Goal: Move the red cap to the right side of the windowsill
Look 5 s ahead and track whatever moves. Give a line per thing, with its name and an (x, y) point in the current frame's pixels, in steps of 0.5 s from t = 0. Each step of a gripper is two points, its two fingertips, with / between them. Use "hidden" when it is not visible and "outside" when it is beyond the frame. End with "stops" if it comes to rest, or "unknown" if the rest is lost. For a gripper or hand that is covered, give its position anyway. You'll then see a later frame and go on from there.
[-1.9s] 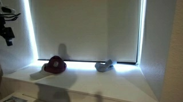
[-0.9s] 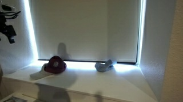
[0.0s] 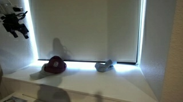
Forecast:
gripper: (27, 38)/(17, 37) (37, 42)/(29, 41) (41, 51)/(34, 49) (41, 51)/(34, 49) (51, 53)/(45, 51) (53, 55)/(47, 53) (57, 59)/(52, 57) (56, 58)/(52, 56) (57, 57)/(52, 55) (56, 58)/(52, 56) (56, 59)/(52, 57)

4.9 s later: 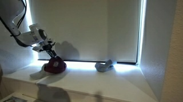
red baseball cap: (55, 65) (55, 65) (55, 65) (56, 65) (58, 65) (67, 60) (87, 50) (108, 48) (128, 46) (102, 34) (96, 40)
gripper: (56, 59)/(52, 57) (56, 59)/(52, 57) (56, 59)/(52, 58) (56, 60)/(54, 58) (56, 59)/(56, 59) (64, 54)/(64, 54) (84, 41)/(84, 41) (105, 36)/(105, 36) (124, 31)/(123, 30) (99, 17)/(99, 17) (86, 28)/(86, 27)

